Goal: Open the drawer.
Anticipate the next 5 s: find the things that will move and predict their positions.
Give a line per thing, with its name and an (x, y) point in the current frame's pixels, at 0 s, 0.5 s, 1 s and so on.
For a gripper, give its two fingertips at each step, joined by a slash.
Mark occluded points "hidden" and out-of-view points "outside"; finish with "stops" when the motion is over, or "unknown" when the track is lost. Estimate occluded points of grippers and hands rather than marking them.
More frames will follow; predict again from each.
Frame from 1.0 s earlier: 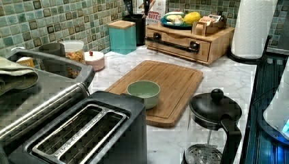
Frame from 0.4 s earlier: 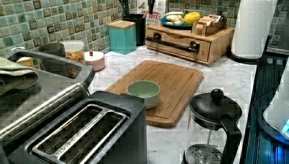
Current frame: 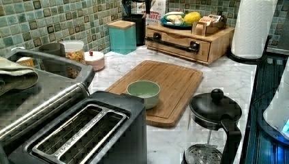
wooden drawer with black handle: (188, 40) (188, 40) (188, 40) (188, 40) (188, 40) (188, 40) (188, 40) (187, 40) (186, 41) (180, 44) (173, 48)
black robot gripper: (129, 16)/(148, 14) (141, 23)/(156, 19) (159, 34)/(173, 27) (159, 42)/(173, 35) (158, 48)/(170, 41) (158, 51)/(170, 43) (156, 53)/(168, 45) (154, 55)/(167, 47) (153, 58)/(165, 49) (141, 61)/(156, 54) (131, 65)/(148, 58)

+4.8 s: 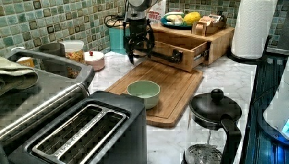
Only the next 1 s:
wooden drawer with black handle: (174, 47) (171, 49) (169, 51)
black robot gripper: (132, 64)/(149, 58) (128, 67)/(146, 60) (124, 70)/(142, 62)

